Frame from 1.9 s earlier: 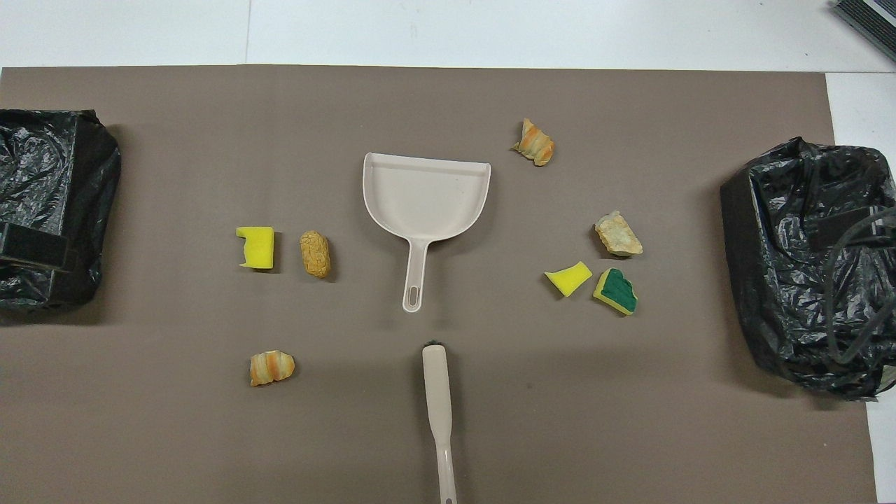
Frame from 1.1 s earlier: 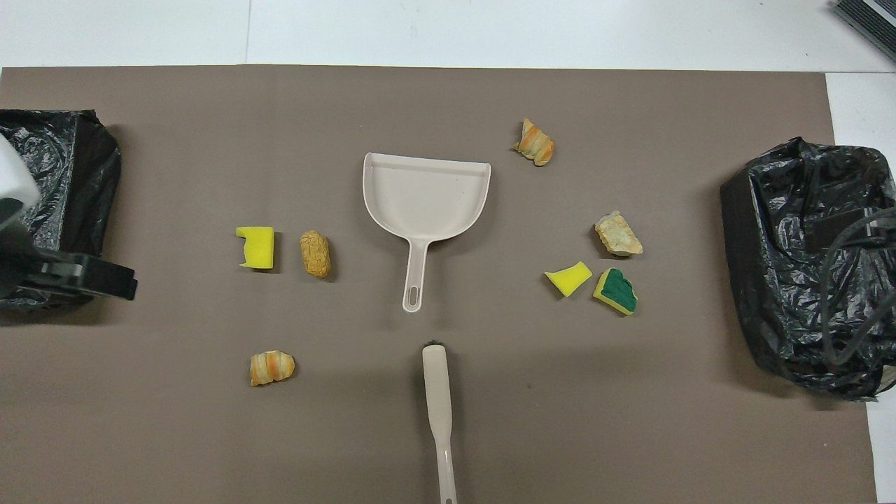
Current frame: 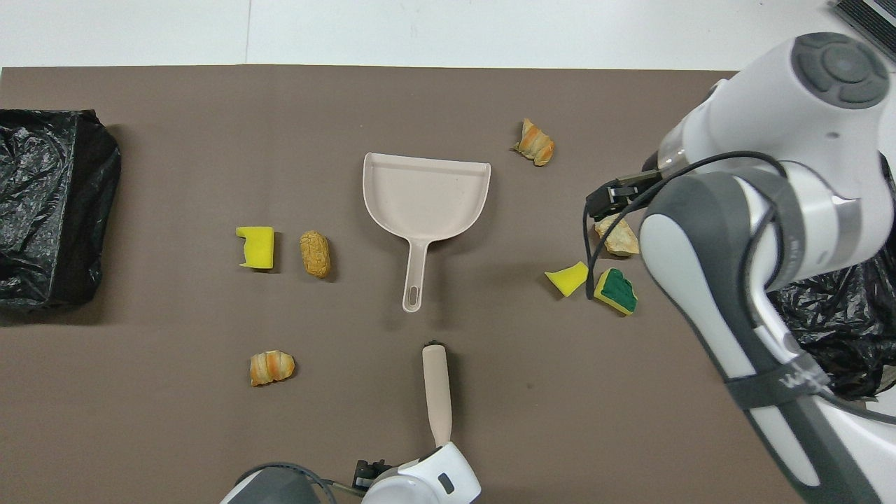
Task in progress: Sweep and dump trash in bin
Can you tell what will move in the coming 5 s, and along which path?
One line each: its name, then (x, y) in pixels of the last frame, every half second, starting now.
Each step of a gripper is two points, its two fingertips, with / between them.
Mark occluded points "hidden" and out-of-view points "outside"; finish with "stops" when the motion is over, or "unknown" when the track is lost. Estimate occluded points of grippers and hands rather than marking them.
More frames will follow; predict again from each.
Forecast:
beige dustpan: (424, 210) (424, 210) (424, 210) (424, 210) (426, 211) (423, 209) (415, 201) (432, 211) (461, 246) (465, 271) (452, 281)
beige hand brush: (441, 424) (441, 424) (441, 424) (441, 424) hidden hidden (332, 424) (284, 405) (248, 357) (222, 300) (178, 292)
striped croissant piece: (272, 367) (272, 367) (272, 367) (272, 367) (272, 367) (272, 367) (272, 367) (270, 366) (263, 349) (256, 322) (255, 321)
robot's left gripper: (440, 478)/(384, 466) (457, 473)/(403, 462) (454, 474)/(412, 466) (453, 475)/(420, 468) (426, 468)/(412, 465) (352, 475)/(338, 468) (282, 465)/(271, 452) (220, 424)/(212, 411) (209, 367)/(201, 354) (185, 335)/(173, 324) (157, 333)/(140, 330)
robot's right gripper: (652, 204)/(594, 213) (557, 226)/(500, 225) (468, 256)/(415, 246) (436, 266)/(383, 258) (443, 281)/(399, 274) (431, 280)/(413, 281) (476, 237)/(460, 248) (532, 230)/(527, 248) (551, 237)/(553, 255) (551, 242)/(554, 260) (533, 252)/(536, 270)

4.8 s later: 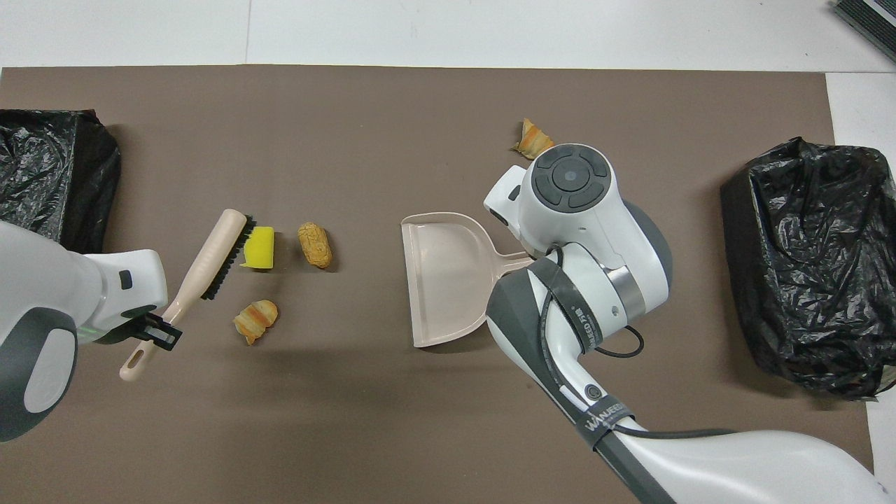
beige hand brush: (193, 287) (169, 297) (196, 299) (239, 305) (301, 339) (252, 370) (247, 354) (295, 321) (365, 306) (427, 338) (428, 344)
yellow rectangular sponge piece: (256, 246) (256, 246) (256, 246) (287, 258) (361, 286) (361, 288) (361, 288) (362, 288) (411, 290) (469, 309) (470, 306)
golden oval nugget: (315, 245) (315, 245) (315, 245) (335, 249) (382, 259) (382, 259) (382, 259) (382, 259) (394, 247) (458, 262) (469, 261)
striped croissant piece: (255, 321) (255, 321) (255, 321) (256, 321) hidden (270, 323) (273, 324) (310, 303) (387, 280) (451, 309) (454, 311)
robot's left gripper: (167, 332)/(152, 325) (169, 344)/(152, 346) (232, 333)/(216, 334) (301, 352)/(286, 350) (306, 380)/(290, 379) (258, 407)/(242, 414) (274, 380)/(259, 388) (313, 353)/(298, 356) (378, 345)/(363, 346) (434, 388)/(419, 386) (425, 402)/(408, 401)
robot's right gripper: (541, 246)/(543, 265) (526, 260)/(528, 278) (543, 265)/(543, 283) (553, 272)/(553, 290) (550, 274)/(549, 293) (546, 275)/(546, 293) (543, 276)/(543, 295) (542, 277)/(542, 296) (541, 278)/(541, 296) (546, 277)/(546, 296) (548, 269)/(549, 287)

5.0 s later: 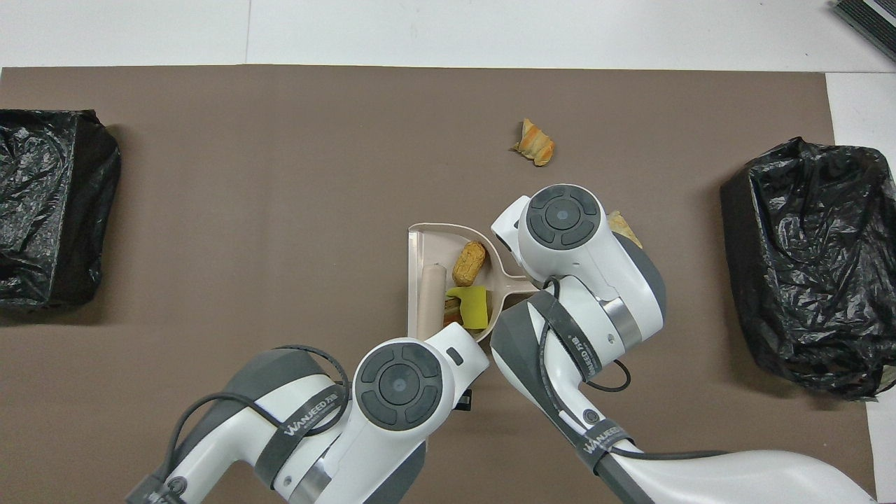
beige dustpan: (461, 287) (470, 281) (507, 264) (531, 258) (652, 234) (724, 232) (830, 250) (873, 253) (873, 265) (829, 239) (694, 200)
beige hand brush: (430, 342) (404, 371) (399, 442) (418, 458) stops
yellow rectangular sponge piece: (469, 307) (480, 298) (519, 282) (544, 275) (663, 256) (736, 255) (840, 271) (828, 269) (806, 263) hidden hidden
golden oval nugget: (469, 262) (474, 254) (511, 236) (537, 229) (656, 207) (729, 204) (828, 221) (798, 226) (776, 217) hidden hidden
striped croissant piece: (454, 311) (456, 310) (493, 296) (517, 289) (633, 268) (703, 266) (805, 284) (804, 292) (798, 297) (798, 297) hidden
robot's left gripper: (427, 400)/(410, 399) (406, 436)/(389, 436) outside outside outside (437, 481)/(390, 490) (355, 358)/(300, 367) (241, 287)/(182, 286) (143, 255)/(72, 245) (88, 246)/(5, 229) (78, 231)/outside
robot's right gripper: (548, 270)/(549, 288) (555, 253)/(557, 271) (603, 236)/(606, 255) (674, 222)/(676, 242) (778, 210)/(782, 230) outside outside outside outside outside (775, 217)/(763, 238)

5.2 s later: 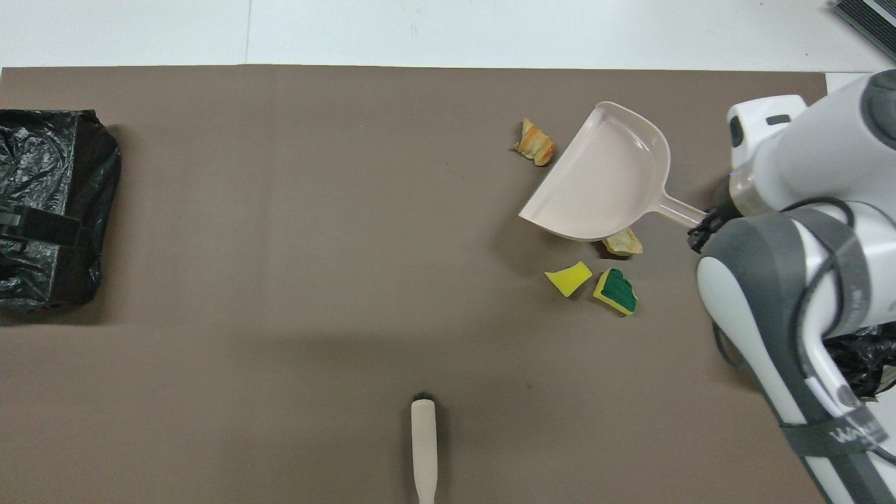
beige dustpan: (612, 181) (511, 177) (442, 198) (430, 213) stops
beige hand brush: (424, 456) (424, 456) (424, 456) (424, 456) (424, 456) (424, 456) (424, 456) (424, 456) (426, 456) (437, 456) (474, 454)
robot's left gripper: (79, 236)/outside (71, 239)/outside (66, 240)/outside (67, 240)/outside (69, 241)/outside (82, 241)/(1, 232) (210, 230)/(138, 219) (356, 257)/(295, 248) (451, 281)/(398, 275) (459, 290)/(409, 285) (436, 285)/(418, 283)
robot's right gripper: (709, 215)/(696, 233) (567, 224)/(551, 233) (459, 268)/(441, 271) (439, 294)/(420, 293) (445, 293)/(418, 293) (471, 334)/(413, 334) (467, 438)/(409, 442) outside outside outside outside

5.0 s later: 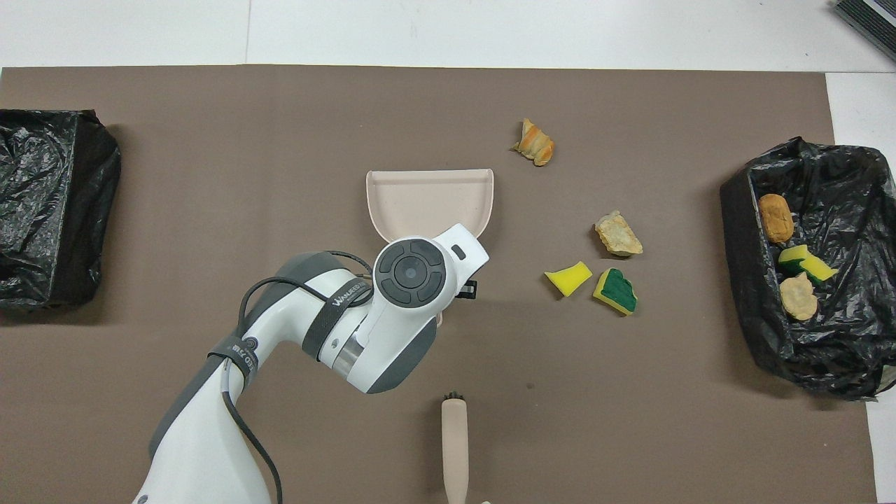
beige dustpan: (431, 223) (411, 216) (387, 216) (364, 213) (364, 214) (365, 215) (378, 228) (405, 259) (422, 269) (437, 280) (433, 280)
beige hand brush: (455, 456) (585, 395) (646, 332) (671, 290) (651, 291) (636, 284) (659, 279) (685, 285) (659, 297) (584, 299) (522, 313)
pale bread chunk: (617, 235) (617, 235) (617, 234) (615, 232) (612, 231) (582, 232) (582, 232) (582, 232) (582, 232) (552, 222) (525, 220)
yellow sponge wedge: (568, 279) (568, 279) (568, 279) (568, 279) (568, 279) (561, 279) (561, 279) (561, 279) (561, 279) (535, 273) (482, 268)
green and yellow sponge piece: (615, 291) (615, 291) (615, 291) (615, 291) (612, 292) (591, 297) (591, 297) (591, 297) (591, 297) (557, 294) (491, 301)
robot's left gripper: (439, 287)/(418, 285) (399, 272)/(389, 270) (344, 275)/(340, 272) (308, 270)/(293, 257) (318, 281)/(286, 246) (311, 275)/(297, 258) (300, 269)/(294, 253) (332, 293)/(327, 276) (350, 300)/(346, 282) stops
robot's right gripper: outside (603, 431)/(587, 430) (667, 350)/(652, 353) (691, 314)/(678, 320) (666, 317)/(653, 323) (663, 308)/(649, 314) (694, 302)/(680, 308) (702, 317)/(688, 321) (641, 328)/(627, 330) (588, 324)/(575, 326) (531, 342)/(518, 343)

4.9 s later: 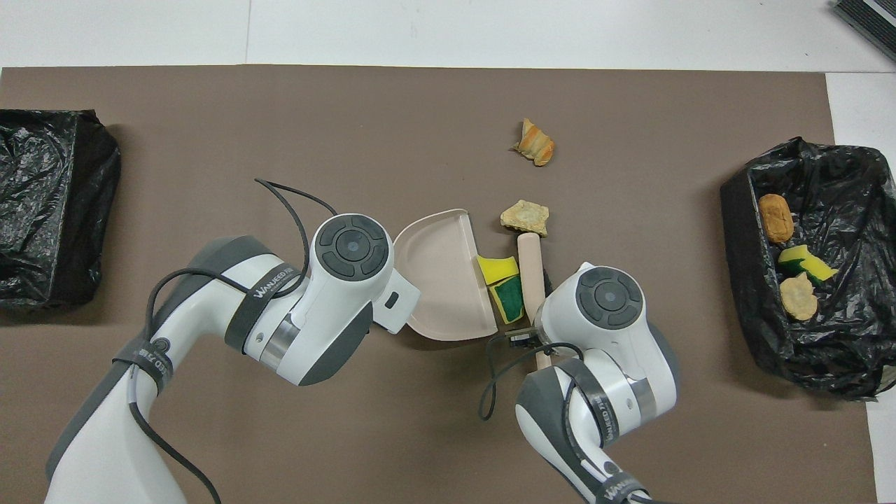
beige dustpan: (434, 280) (429, 278) (413, 255) (407, 244) (416, 251) (417, 253) (417, 255) (416, 257) (410, 263) (412, 268) (398, 259)
beige hand brush: (536, 308) (480, 325) (503, 283) (566, 218) (591, 174) (591, 165) hidden (489, 248) (452, 270) (487, 270) (526, 257)
pointed striped croissant piece: (533, 143) (533, 143) (533, 143) (533, 143) (533, 143) (529, 144) (498, 166) (459, 198) (407, 229) (408, 233) (397, 223)
pale bread chunk: (525, 218) (524, 224) (524, 224) (524, 224) (524, 224) (523, 224) (508, 228) (477, 240) (431, 269) (437, 282) (424, 278)
yellow sponge wedge: (497, 269) (435, 265) (424, 238) (411, 226) (419, 233) (419, 237) (418, 238) (416, 240) (395, 254) (394, 259) (376, 250)
green and yellow sponge piece: (508, 298) (439, 309) (433, 282) (426, 267) (436, 274) (437, 277) (436, 278) (435, 280) (408, 289) (405, 295) (387, 288)
robot's left gripper: (351, 306)/(348, 288) (348, 305)/(344, 288) (344, 292)/(337, 276) (341, 292)/(332, 277) (352, 303)/(342, 289) (353, 307)/(342, 293) (352, 310)/(342, 295) (350, 311)/(340, 297) (337, 305)/(330, 290) (336, 302)/(331, 286) (315, 290)/(311, 272)
robot's right gripper: (545, 337)/(532, 339) (493, 358)/(480, 361) (517, 320)/(503, 323) (592, 248)/(579, 253) (621, 186)/(610, 194) (615, 183)/(604, 192) (565, 231)/(554, 238) (495, 281)/(483, 287) (461, 306)/(448, 311) (511, 300)/(498, 303) (544, 290)/(531, 293)

